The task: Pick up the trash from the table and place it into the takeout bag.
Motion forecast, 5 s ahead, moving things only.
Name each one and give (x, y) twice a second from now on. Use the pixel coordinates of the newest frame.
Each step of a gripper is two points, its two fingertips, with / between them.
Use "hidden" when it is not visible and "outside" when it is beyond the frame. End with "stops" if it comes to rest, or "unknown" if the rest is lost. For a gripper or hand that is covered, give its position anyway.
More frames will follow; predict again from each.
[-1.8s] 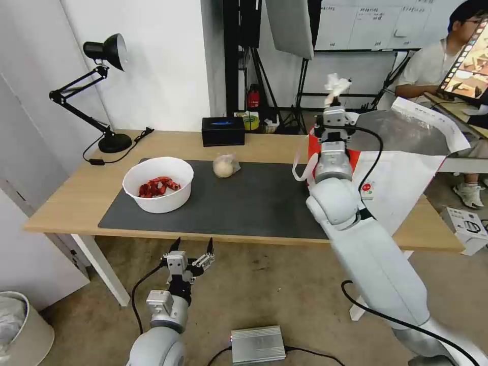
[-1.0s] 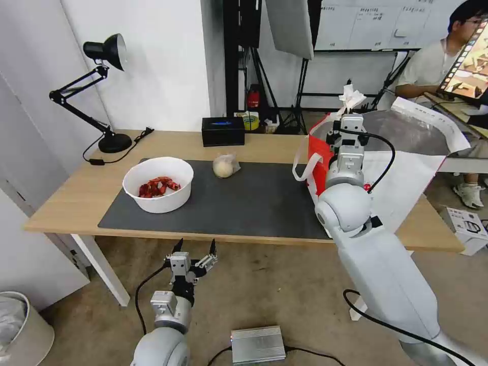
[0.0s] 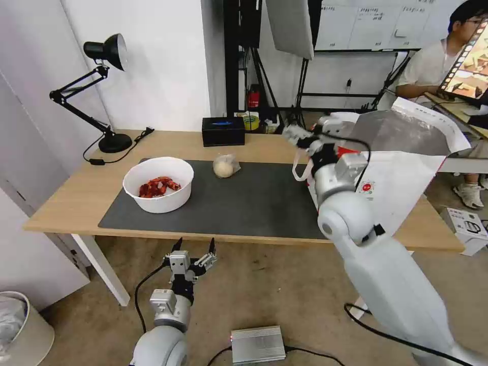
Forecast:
robot's left gripper: (181, 240)/(214, 239) (181, 239)/(214, 238) (180, 238)/(213, 237) (177, 237)/(210, 236) (176, 237)/(210, 236) (175, 236)/(208, 235) (173, 237)/(207, 235) (168, 240)/(202, 238) stops
robot's right gripper: (320, 114)/(282, 116) (297, 161)/(265, 169) (300, 203)/(269, 213) (312, 227)/(279, 233) (311, 235)/(278, 241) (304, 230)/(273, 236) (269, 180)/(242, 187) (255, 154)/(228, 162) (249, 144)/(224, 151) (236, 151)/(211, 157) (235, 157)/(210, 164)

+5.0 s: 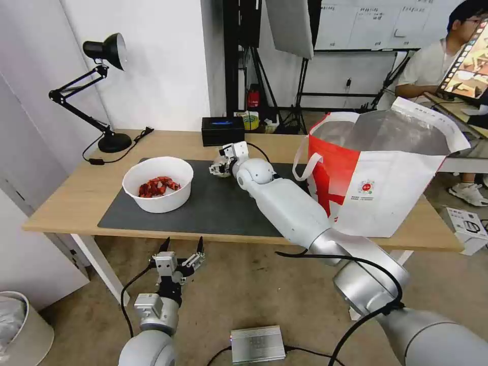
plastic-wrapped bun: (225, 165) (225, 165) (224, 164) (223, 164) (222, 163) (231, 158) (239, 153) (252, 141) (273, 128) (314, 118) (352, 122)
robot's left gripper: (168, 239)/(202, 238) (168, 240)/(202, 238) (169, 240)/(203, 238) (170, 241)/(204, 239) (171, 241)/(205, 239) (170, 240)/(204, 239) (170, 240)/(204, 239) (171, 243)/(205, 242) (171, 247)/(205, 246) (173, 247)/(207, 247) (175, 248)/(209, 248)
robot's right gripper: (235, 157)/(210, 164) (236, 163)/(212, 170) (234, 167)/(214, 173) (229, 171)/(221, 173) (227, 169)/(227, 169) (233, 156)/(233, 156) (246, 146)/(246, 146) (258, 131)/(258, 131) (280, 120)/(280, 120) (332, 104)/(332, 104) (368, 110)/(368, 110)

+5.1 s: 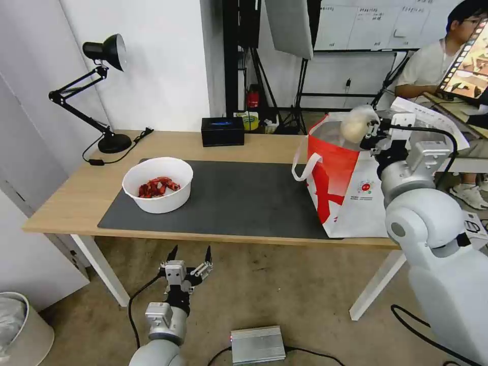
robot's left gripper: (176, 248)/(210, 247) (177, 248)/(210, 247) (177, 248)/(211, 247) (177, 247)/(211, 246) (175, 244)/(209, 243) (174, 243)/(208, 243) (175, 244)/(208, 244) (175, 245)/(208, 244) (167, 238)/(201, 236) (125, 208)/(161, 205) (106, 173)/(140, 170)
robot's right gripper: (371, 115)/(371, 115) (380, 119)/(371, 119) (395, 119)/(361, 119) (353, 110)/(315, 114) (310, 192)/(278, 201) (320, 236)/(286, 242) (323, 247)/(289, 251) stops

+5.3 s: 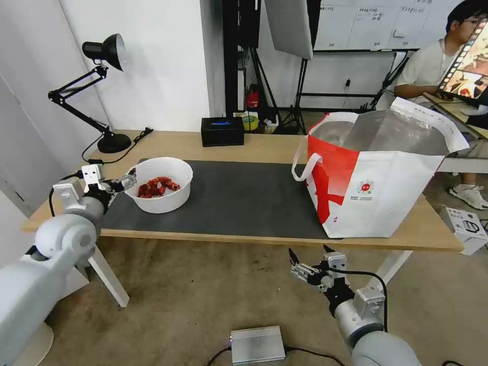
white bowl of crayfish shells: (158, 185) (158, 185) (158, 185) (158, 185) (158, 185) (158, 187) (162, 187) (168, 184) (174, 181) (210, 160) (244, 133)
robot's left gripper: (99, 174)/(132, 170) (102, 183)/(132, 177) (109, 188)/(139, 183) (117, 188)/(144, 184) (125, 189)/(137, 187) (132, 189)/(133, 189) (133, 187)/(133, 187) (134, 179)/(134, 179) (148, 169)/(148, 169) (180, 158)/(180, 158) (213, 127)/(213, 127)

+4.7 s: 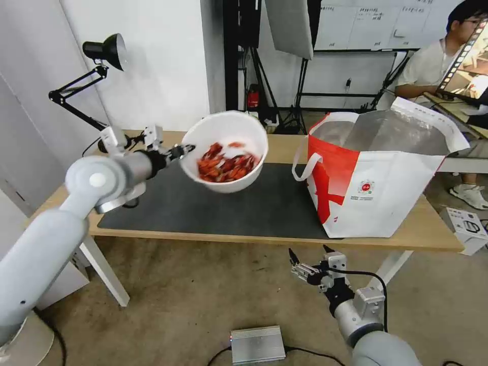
white bowl of crayfish shells: (225, 152) (257, 120) (288, 101) (313, 95) (326, 97) (340, 100) (354, 103) (357, 109) (361, 115) hidden hidden
robot's left gripper: (194, 146)/(194, 146) (226, 119)/(226, 119) (251, 104)/(251, 104) (274, 97)/(274, 97) (291, 90)/(292, 90) (304, 94)/(304, 94) (311, 105)/(311, 105) (314, 108)/(314, 108) (316, 112)/(322, 109) (304, 112)/(328, 101) (283, 119)/(314, 106)

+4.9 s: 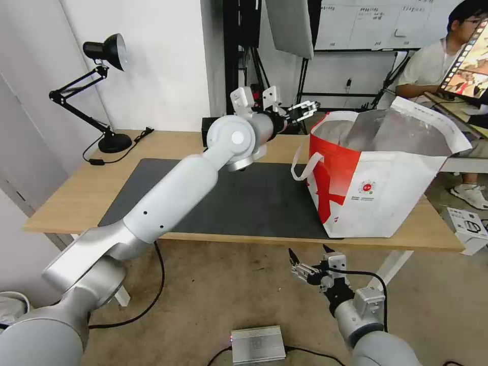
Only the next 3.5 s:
robot's left gripper: (287, 118)/(318, 105) (250, 117)/(281, 112) (197, 135)/(229, 142) (160, 162)/(192, 168) (142, 192)/(175, 194) (132, 211)/(165, 212) (122, 220)/(156, 219) (121, 222)/(155, 221)

